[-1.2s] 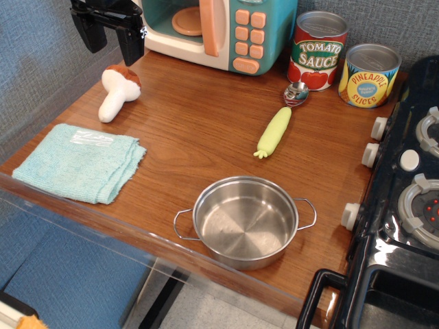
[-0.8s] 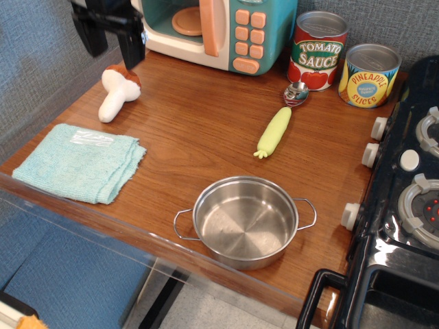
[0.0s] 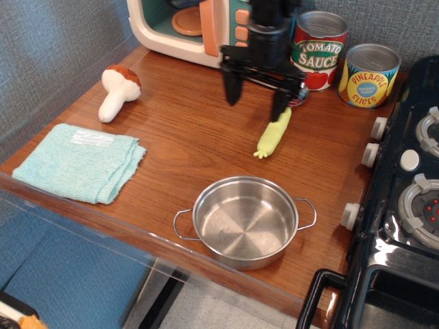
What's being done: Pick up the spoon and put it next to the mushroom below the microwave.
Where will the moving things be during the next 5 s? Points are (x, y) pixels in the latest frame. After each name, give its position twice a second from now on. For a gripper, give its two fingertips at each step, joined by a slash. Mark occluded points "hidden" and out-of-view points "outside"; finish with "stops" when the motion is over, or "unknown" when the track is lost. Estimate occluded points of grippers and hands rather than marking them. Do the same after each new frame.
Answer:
spoon with green handle: (280, 121) (279, 121) (277, 121) (272, 119) (219, 72) (170, 79) (166, 94) (171, 100) (174, 104) stops
black robot gripper: (233, 104)/(276, 121) (240, 118)/(276, 132) (248, 132)/(276, 143) (250, 142)/(272, 150) (195, 94)/(218, 103) (145, 98)/(166, 107) (139, 104)/(165, 114) (142, 100)/(175, 112) (134, 83)/(174, 94) (130, 78)/(170, 90) (128, 75)/(167, 87)

